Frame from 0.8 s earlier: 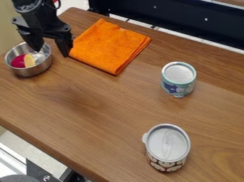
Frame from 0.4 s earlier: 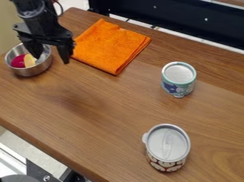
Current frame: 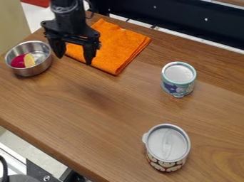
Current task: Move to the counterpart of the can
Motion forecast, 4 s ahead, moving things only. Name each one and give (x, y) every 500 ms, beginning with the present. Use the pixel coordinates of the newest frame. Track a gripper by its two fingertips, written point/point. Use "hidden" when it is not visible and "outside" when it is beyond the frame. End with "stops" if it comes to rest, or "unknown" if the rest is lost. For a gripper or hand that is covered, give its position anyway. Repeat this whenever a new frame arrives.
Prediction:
teal patterned can: (178, 79) (178, 79) (178, 79) (178, 79) (178, 79) (178, 79) (175, 73) (170, 63) (165, 55)
black robot gripper: (60, 58)/(88, 65) (93, 66)/(122, 73) (126, 79)/(160, 84) (154, 97)/(189, 96) (163, 98)/(196, 96) (172, 100)/(203, 96) (167, 89)/(197, 87) (160, 75)/(189, 74) (155, 66)/(182, 65)

